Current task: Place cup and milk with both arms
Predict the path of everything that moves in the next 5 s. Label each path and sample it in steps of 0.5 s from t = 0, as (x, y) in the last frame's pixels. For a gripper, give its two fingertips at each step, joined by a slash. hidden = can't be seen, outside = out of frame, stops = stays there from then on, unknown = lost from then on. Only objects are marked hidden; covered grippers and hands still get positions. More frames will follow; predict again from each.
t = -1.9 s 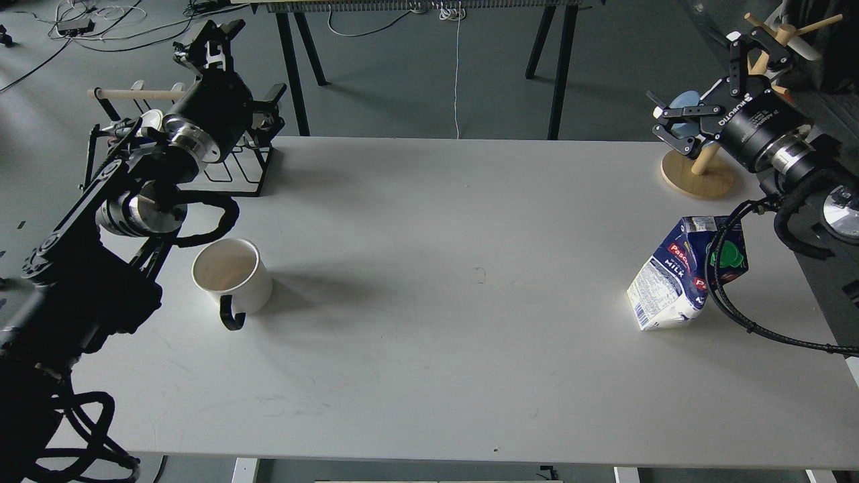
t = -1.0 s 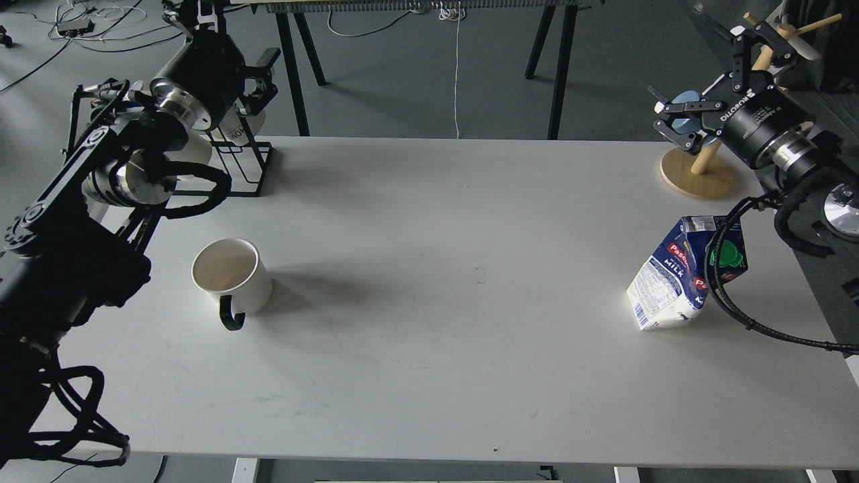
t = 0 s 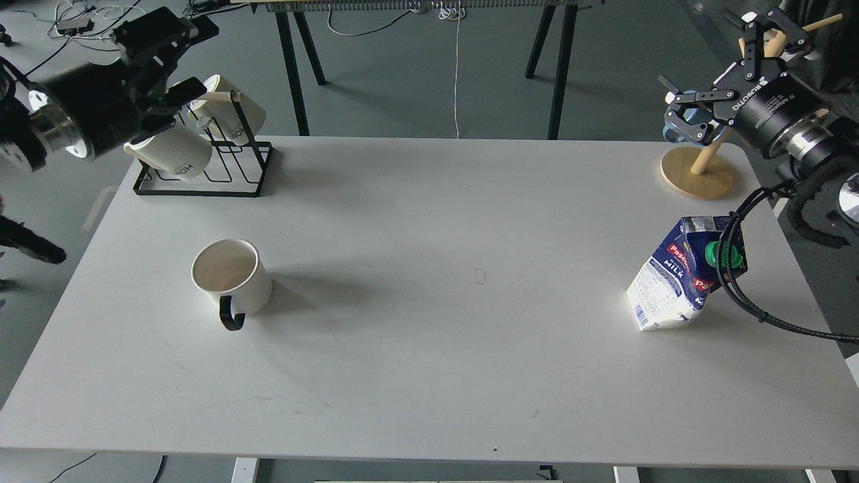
white mug with black handle: (232, 280) (232, 280) (232, 280) (232, 280) (233, 280) (225, 283) (225, 278) (266, 260) (359, 250) (447, 258) (469, 277)
robot's left gripper: (209, 42)/(203, 100) (168, 149)/(131, 184) (216, 223)/(161, 212) (229, 244)/(176, 232) (219, 273)/(170, 261) (195, 272)/(186, 270) (199, 269)/(199, 269) (221, 241)/(221, 241) (348, 232)/(348, 232) (440, 237)/(440, 237) (446, 257)/(446, 257)
robot's right gripper: (710, 27)/(654, 86) (710, 32)/(656, 92) (722, 30)/(668, 90) (721, 30)/(668, 91) (717, 33)/(666, 94) (718, 35)/(667, 96) (719, 35)/(668, 96) (715, 35)/(665, 96) (724, 5)/(670, 69) outside/(673, 52) outside/(670, 52)

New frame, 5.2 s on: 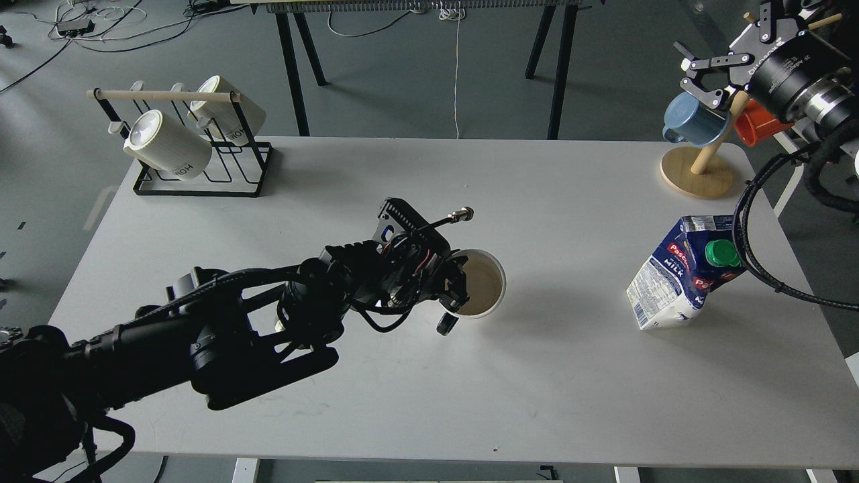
robot's left gripper: (454, 269)/(454, 268) (463, 280)/(449, 268) (467, 268)/(422, 233) (379, 70)/(324, 74) outside/(277, 58) (232, 9)/(276, 71) (232, 10)/(276, 72) (232, 21)/(275, 81) stops
robot's right gripper: outside/(671, 52) outside/(675, 53) outside/(670, 55) outside/(699, 22) outside/(768, 20) outside/(854, 116) outside/(839, 282) (745, 340)/(689, 372) (748, 335)/(689, 361) (721, 303)/(662, 327) (730, 278)/(672, 299)

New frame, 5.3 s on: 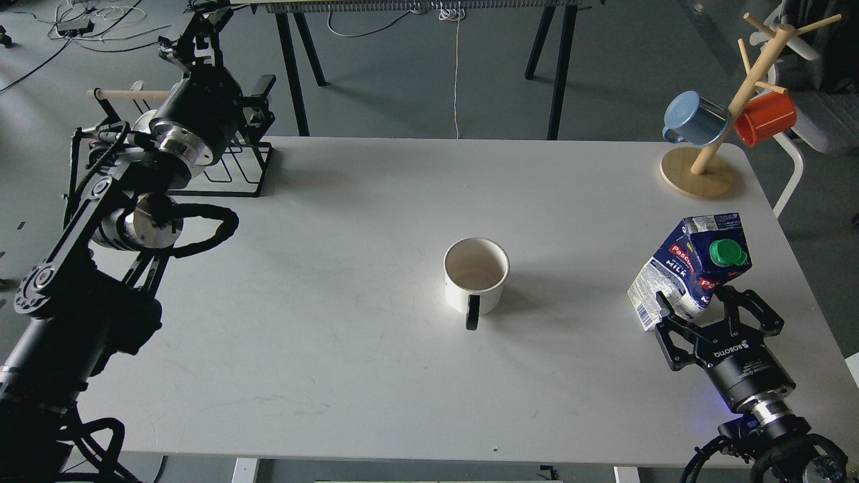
blue and white milk carton: (689, 271) (678, 272) (645, 252) (574, 255) (542, 259) (538, 259) (551, 264) stops
robot's left gripper: (228, 21)/(272, 81) (228, 24)/(272, 83) (228, 26)/(272, 85) (228, 27)/(271, 86) (227, 30)/(270, 89) (228, 31)/(271, 90) (226, 30)/(269, 89) (224, 27)/(268, 86) (224, 21)/(269, 81) outside/(286, 52) (238, 15)/(292, 67)
robot's right gripper: (697, 282)/(658, 296) (674, 286)/(653, 294) (655, 261)/(632, 270) (566, 268)/(545, 279) (542, 272)/(520, 282) (556, 271)/(504, 297) (608, 261)/(554, 290) (633, 253)/(577, 293) (782, 176)/(709, 216) (745, 64)/(686, 118) (741, 57)/(680, 109)

